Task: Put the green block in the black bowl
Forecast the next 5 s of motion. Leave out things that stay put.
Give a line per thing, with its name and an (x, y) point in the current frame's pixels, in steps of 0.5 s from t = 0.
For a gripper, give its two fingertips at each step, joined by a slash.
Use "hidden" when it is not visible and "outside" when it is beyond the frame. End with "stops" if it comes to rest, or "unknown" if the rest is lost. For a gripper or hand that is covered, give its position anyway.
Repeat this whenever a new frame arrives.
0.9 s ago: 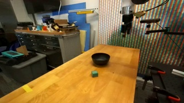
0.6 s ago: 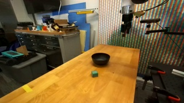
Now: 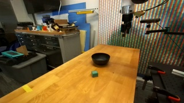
gripper: (128, 34)/(124, 37) (127, 35)/(123, 38) (123, 37)/(120, 40) (114, 42)/(114, 46) (107, 49)/(109, 53) (101, 55)/(106, 60) (97, 59)/(102, 65) (93, 64)/(98, 71) (94, 68)/(98, 74) (94, 71)/(97, 76) (94, 72)/(96, 75)

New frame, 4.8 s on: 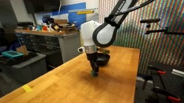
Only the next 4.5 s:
green block: (94, 74) (93, 67) (91, 61) (92, 54) (96, 53) (99, 57) (99, 59) stops
gripper: (94, 72)/(96, 75) (93, 70)/(95, 73) (92, 61)/(92, 63) (93, 53)/(92, 55) (98, 52)/(96, 54) (100, 56)/(99, 58) (101, 56)/(98, 60) (100, 53)/(95, 57) (100, 47)/(94, 50) (102, 43)/(97, 46)

